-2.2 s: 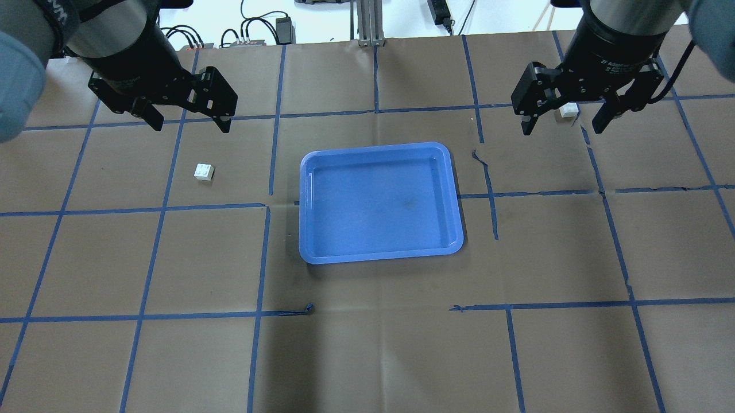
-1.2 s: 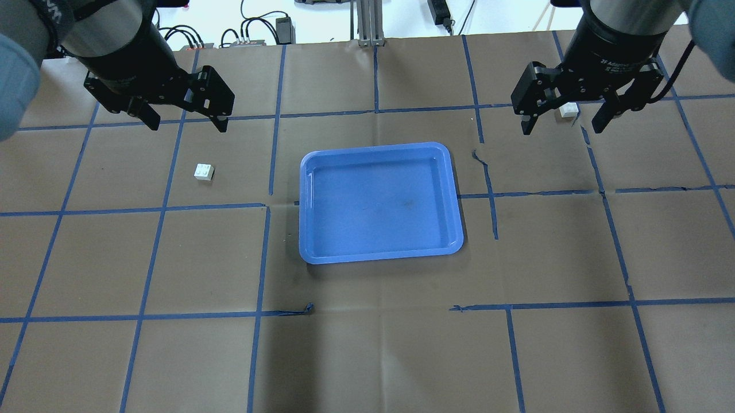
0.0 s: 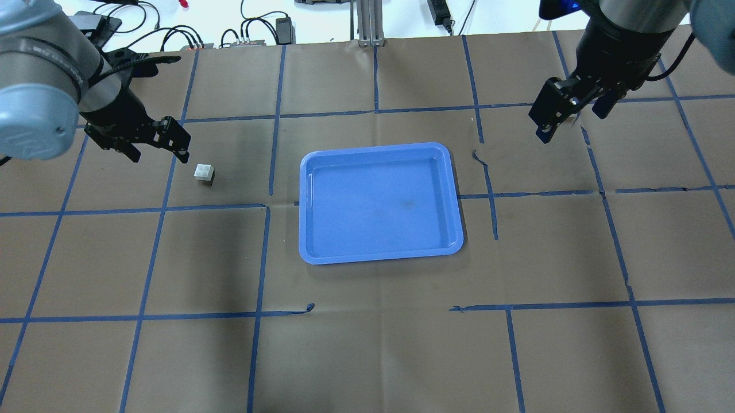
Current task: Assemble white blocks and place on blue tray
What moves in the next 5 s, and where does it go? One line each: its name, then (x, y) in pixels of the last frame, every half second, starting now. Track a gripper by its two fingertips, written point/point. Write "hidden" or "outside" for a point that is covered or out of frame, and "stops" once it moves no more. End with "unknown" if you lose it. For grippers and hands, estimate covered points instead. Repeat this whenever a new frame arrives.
white block: (203, 172) (203, 172) (203, 172) (203, 172) (203, 172) (213, 166) (262, 163) (313, 175) (353, 202) (369, 211) hidden
robot's left gripper: (140, 157)/(185, 157) (166, 173)/(204, 173) (176, 169)/(212, 170) (186, 172)/(218, 173) (198, 170)/(213, 170) (206, 162)/(218, 165) (262, 157)/(271, 166) (310, 164)/(316, 176) (354, 192)/(357, 205) (367, 200)/(369, 214) (372, 206)/(375, 220)
robot's right gripper: (544, 137)/(596, 116) (606, 129)/(630, 93) (656, 93)/(647, 51) (650, 59)/(636, 23) (613, 86)/(600, 53) (592, 112)/(581, 81) (583, 124)/(575, 93) (579, 128)/(571, 97) (576, 124)/(570, 101) (575, 117)/(571, 103) (578, 106)/(575, 94)

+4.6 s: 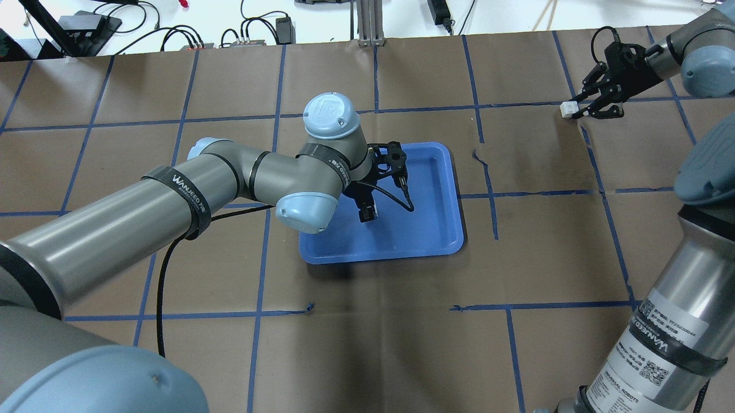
white block: (568, 109) (570, 98) (568, 89) (542, 118) (486, 144) (432, 169) (397, 190) (393, 204) (390, 206) (387, 207) (385, 209)
robot's left gripper: (368, 202)/(371, 215) (372, 204)/(375, 221) (361, 180)/(369, 217) (320, 165)/(330, 208) (256, 153)/(276, 196) (186, 151)/(224, 187) (143, 135)/(200, 153) (130, 142)/(194, 141) (133, 152)/(198, 144) (138, 154)/(203, 147) (141, 155)/(206, 148)
robot's right gripper: (575, 116)/(572, 102) (579, 104)/(576, 91) (574, 99)/(570, 86) (549, 127)/(544, 113) (504, 160)/(498, 146) (432, 176)/(430, 161) (399, 202)/(399, 187) (398, 213)/(397, 199) (394, 214)/(394, 199) (391, 215)/(391, 201) (389, 217)/(389, 202)

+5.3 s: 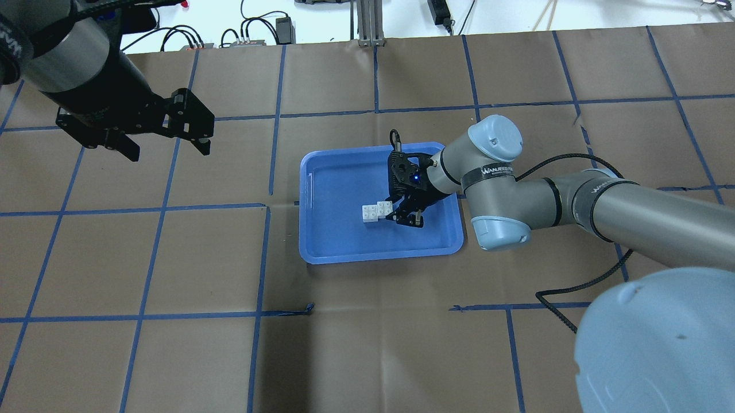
robot's right gripper: (389, 217)/(389, 203) (388, 219)/(388, 205) (388, 221)/(387, 206) (388, 221)/(387, 207) (387, 220)/(387, 206) (386, 223)/(386, 203) (383, 226)/(383, 199) (388, 211)/(390, 173) (418, 194)/(428, 157) (462, 175)/(494, 148) (507, 152)/(559, 145)

